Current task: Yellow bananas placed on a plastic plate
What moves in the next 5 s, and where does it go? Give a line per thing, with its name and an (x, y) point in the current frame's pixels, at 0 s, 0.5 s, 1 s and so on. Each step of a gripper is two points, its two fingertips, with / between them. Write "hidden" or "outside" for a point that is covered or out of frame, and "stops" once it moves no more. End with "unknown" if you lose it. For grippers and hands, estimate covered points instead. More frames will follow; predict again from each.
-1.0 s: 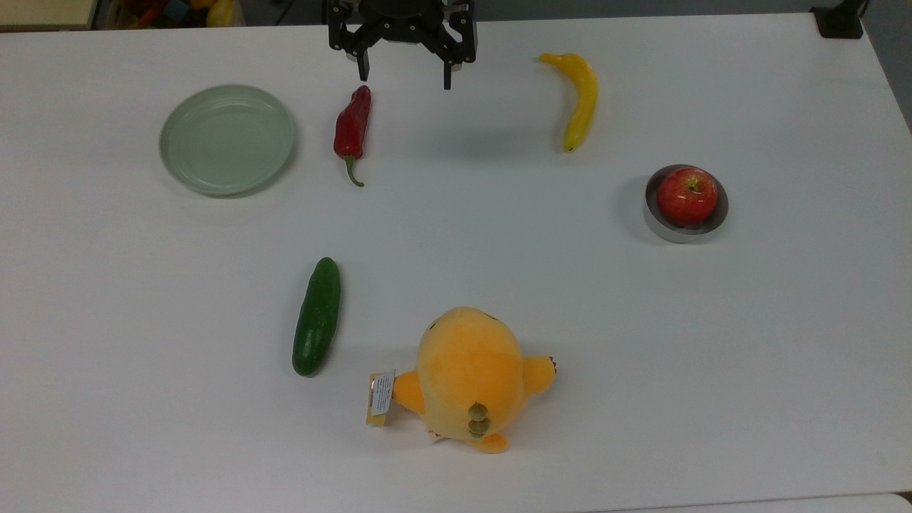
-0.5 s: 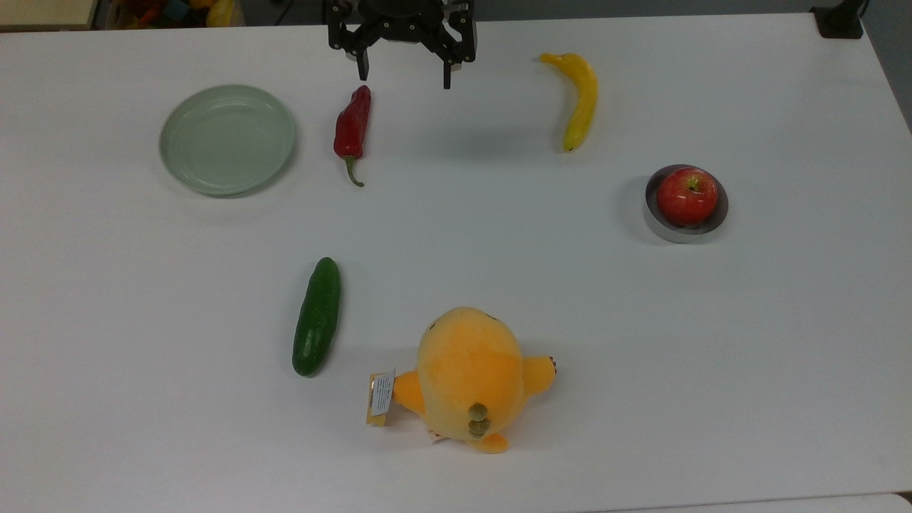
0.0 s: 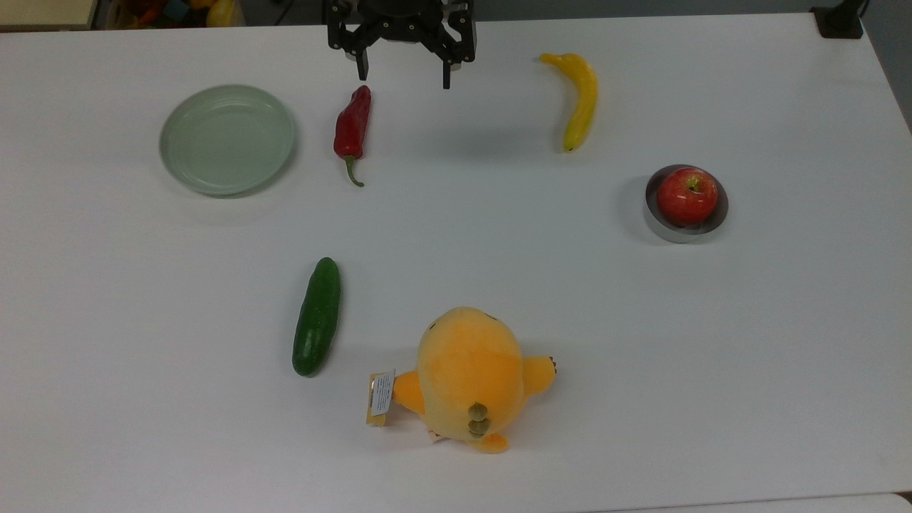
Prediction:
gripper: (368, 75)/(444, 83) (368, 75)/(444, 83) (377, 79)/(453, 85) (415, 90)/(488, 92) (509, 72)/(575, 70) (545, 73)/(605, 74) (548, 84)/(605, 86) (550, 95)/(605, 97) (554, 107)/(608, 108) (568, 108)/(604, 108) (578, 110)/(596, 109)

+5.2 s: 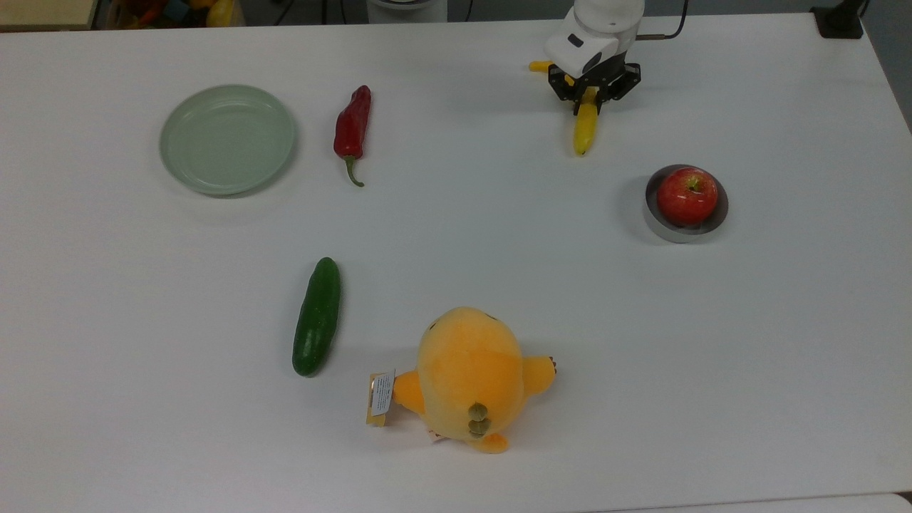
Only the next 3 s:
yellow banana: (577, 101) (563, 109) (505, 130) (411, 147) (313, 149) (251, 134) (239, 141)
gripper: (579, 110)/(596, 110) (570, 117)/(587, 117) (511, 141)/(529, 143) (404, 162)/(423, 166) (317, 156)/(335, 162) (259, 133)/(277, 139) (215, 117)/(252, 131)

